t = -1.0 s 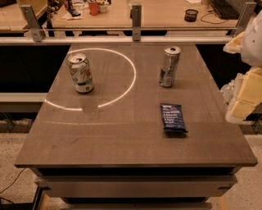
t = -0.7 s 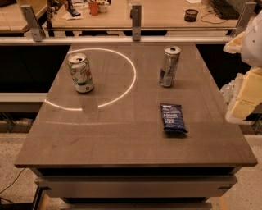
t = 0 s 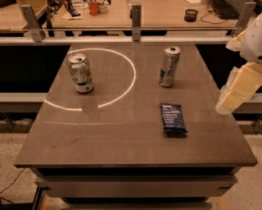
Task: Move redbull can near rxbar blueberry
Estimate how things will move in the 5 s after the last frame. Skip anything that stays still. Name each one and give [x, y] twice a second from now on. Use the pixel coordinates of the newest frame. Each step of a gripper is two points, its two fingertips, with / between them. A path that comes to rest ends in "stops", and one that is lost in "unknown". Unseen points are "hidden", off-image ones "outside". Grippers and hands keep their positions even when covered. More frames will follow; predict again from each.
silver and blue Red Bull can: [169, 67] [169, 67] [169, 67] [169, 67] [169, 67] [169, 67] [169, 67] [170, 66] [171, 65] [173, 66] [174, 71]
robot gripper with cream fingers: [221, 110]/[228, 46] [208, 101]/[230, 48] [196, 95]/[227, 50] [185, 90]/[215, 52] [173, 83]/[202, 50] [166, 77]/[193, 47] [160, 73]/[187, 44] [162, 67]/[179, 47] [163, 61]/[172, 50] [164, 62]/[172, 51] [165, 67]/[173, 55]

